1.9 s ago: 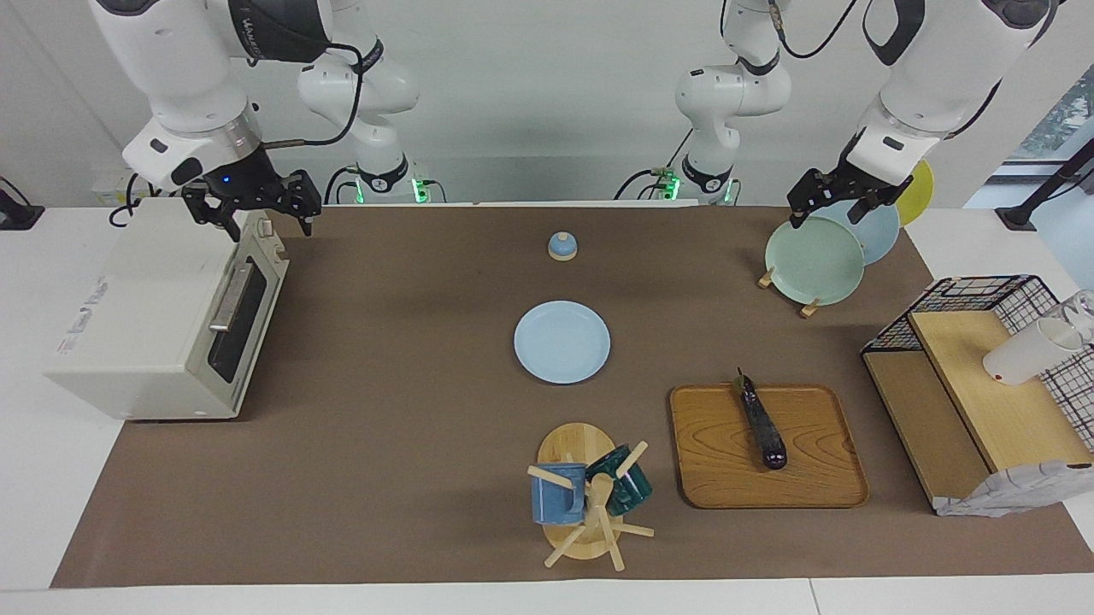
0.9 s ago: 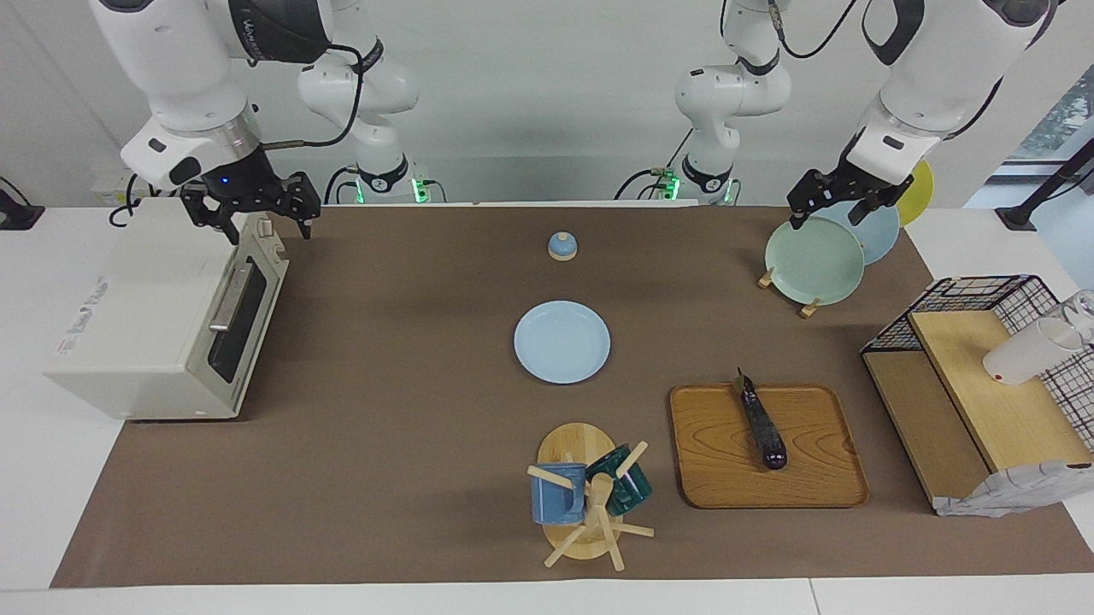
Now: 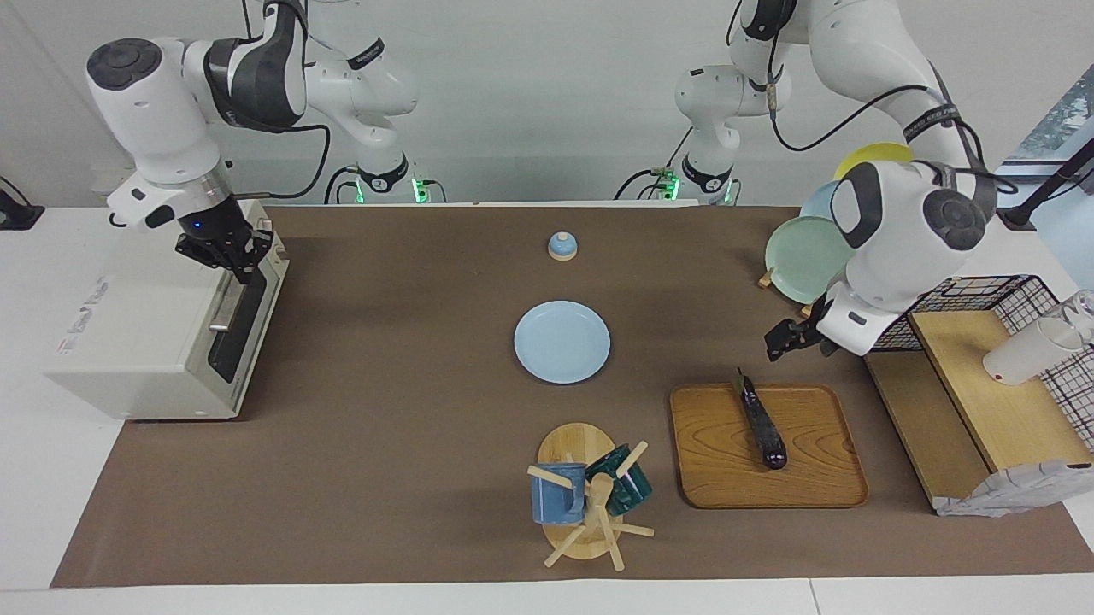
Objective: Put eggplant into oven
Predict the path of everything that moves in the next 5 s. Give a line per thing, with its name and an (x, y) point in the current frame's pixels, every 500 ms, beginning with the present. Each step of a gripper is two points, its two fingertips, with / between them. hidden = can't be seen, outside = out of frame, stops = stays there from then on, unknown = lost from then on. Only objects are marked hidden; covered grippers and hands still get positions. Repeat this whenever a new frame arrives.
dark purple eggplant: (764, 424) (763, 424) (761, 425) (759, 421) (735, 362) (647, 334) (605, 328) (580, 324) (575, 335) stops
oven door with glass window: (243, 319) (243, 319) (243, 319) (249, 324) (268, 337) (286, 343) (289, 345) stops
robot's left gripper: (768, 376)/(815, 371) (748, 421)/(792, 416) (745, 423)/(771, 421) (753, 422)/(768, 421) (729, 366)/(744, 362) (637, 338)/(650, 331) (588, 330)/(600, 323) (565, 338)/(578, 335) (560, 340)/(585, 336) (589, 336)/(634, 330) (710, 330)/(759, 322)
robot's right gripper: (241, 284)/(241, 284) (230, 294)/(230, 294) (231, 296)/(232, 296) (251, 303)/(251, 303) (301, 330)/(302, 330) (327, 346)/(327, 346) (334, 352)/(334, 351) (343, 361)/(344, 361) (373, 359)/(378, 359) (420, 338)/(461, 334) (519, 298)/(569, 292)

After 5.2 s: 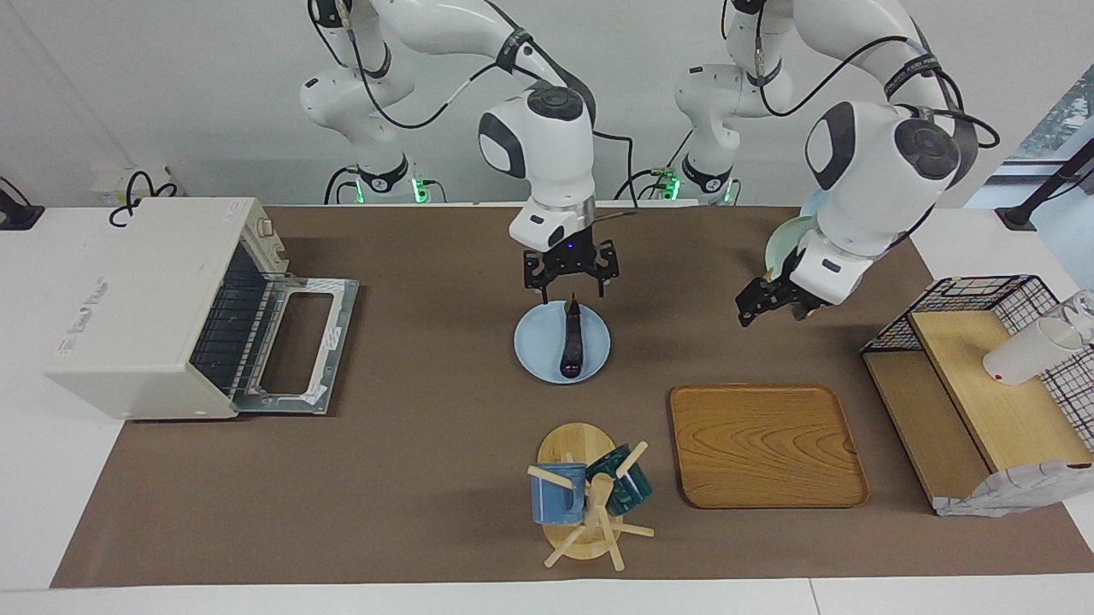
dark purple eggplant: (573, 340) (573, 340) (573, 340) (573, 340) (566, 339) (510, 332) (417, 337) (302, 319) (245, 325) stops
light blue plate: (562, 342) (562, 342) (562, 342) (562, 342) (556, 341) (502, 335) (412, 338) (297, 319) (243, 324) stops
robot's left gripper: (745, 324)/(794, 317) (797, 281)/(849, 276) (800, 235)/(855, 230) (804, 246)/(859, 242) (812, 241)/(867, 237) stops
robot's right gripper: (546, 302)/(596, 296) (590, 326)/(635, 322) (593, 341)/(614, 338) (592, 339)/(612, 337) (599, 334)/(600, 334) (550, 332)/(551, 332) (413, 323)/(414, 323) (327, 308)/(329, 308) (291, 315)/(293, 315) (286, 314)/(287, 314) (280, 314)/(287, 313)

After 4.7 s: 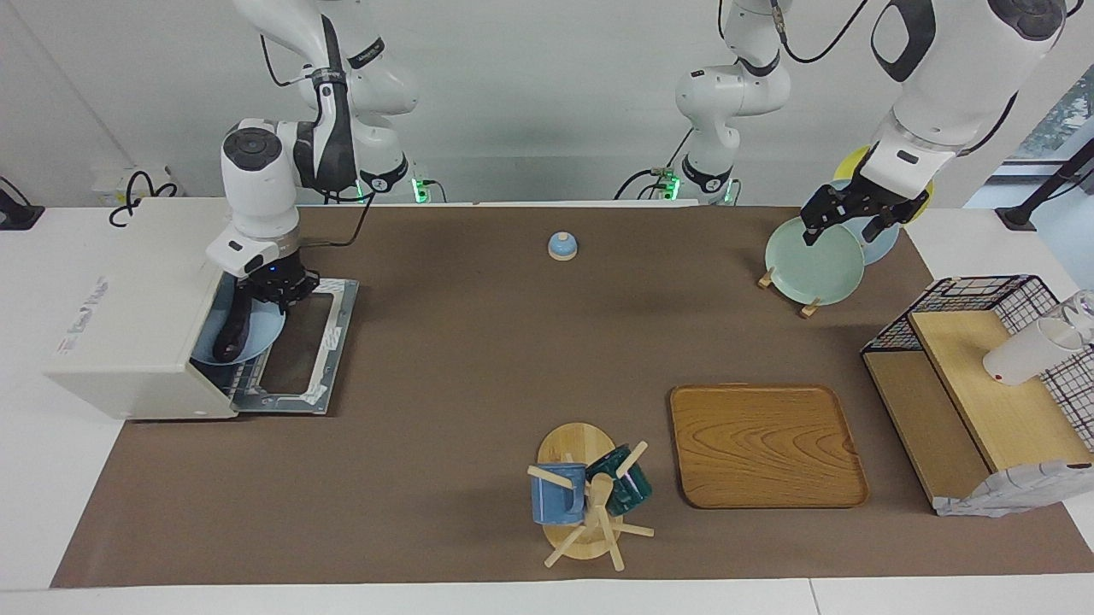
light blue plate: (234, 319) (238, 318) (241, 319) (241, 319) (241, 319) (241, 319) (228, 317) (216, 316) (206, 315) stops
oven door with glass window: (297, 345) (297, 345) (297, 345) (297, 345) (297, 345) (297, 345) (283, 341) (266, 333) (249, 323) stops
robot's right gripper: (281, 313)/(283, 313) (281, 314)/(290, 313) (307, 312)/(309, 312) (345, 360)/(346, 360) (346, 364)/(347, 364) (343, 363)/(344, 362) (330, 347)/(330, 347) (275, 320)/(275, 320) (224, 309)/(225, 309) (224, 279)/(234, 277) (223, 260)/(284, 250)

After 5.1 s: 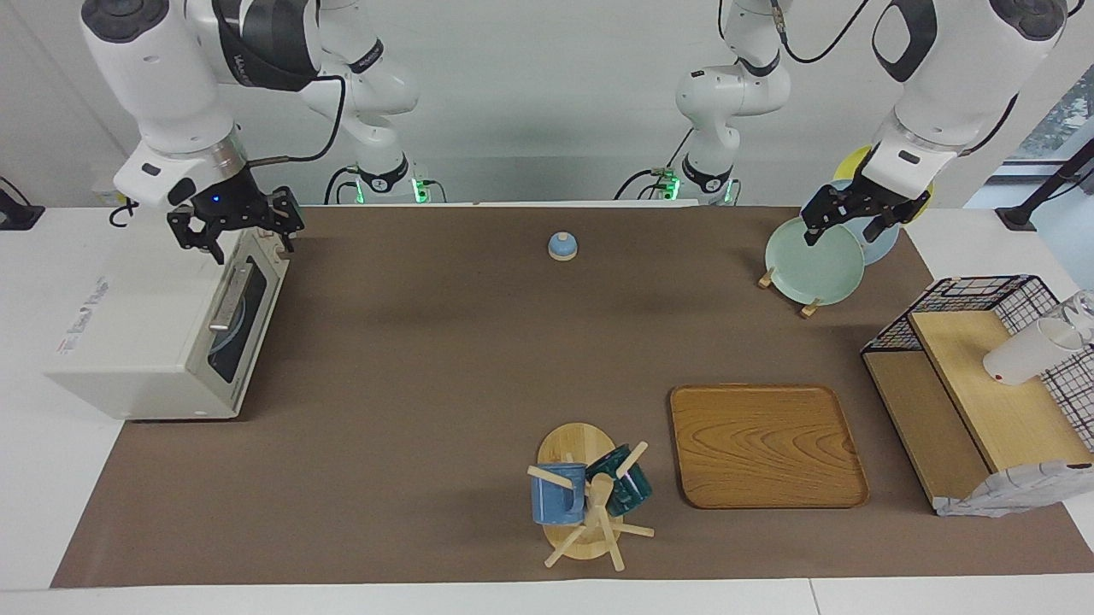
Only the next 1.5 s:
robot's right gripper: (221, 253)/(287, 243) (236, 252)/(301, 243) (245, 255)/(309, 247) (234, 249)/(299, 242)

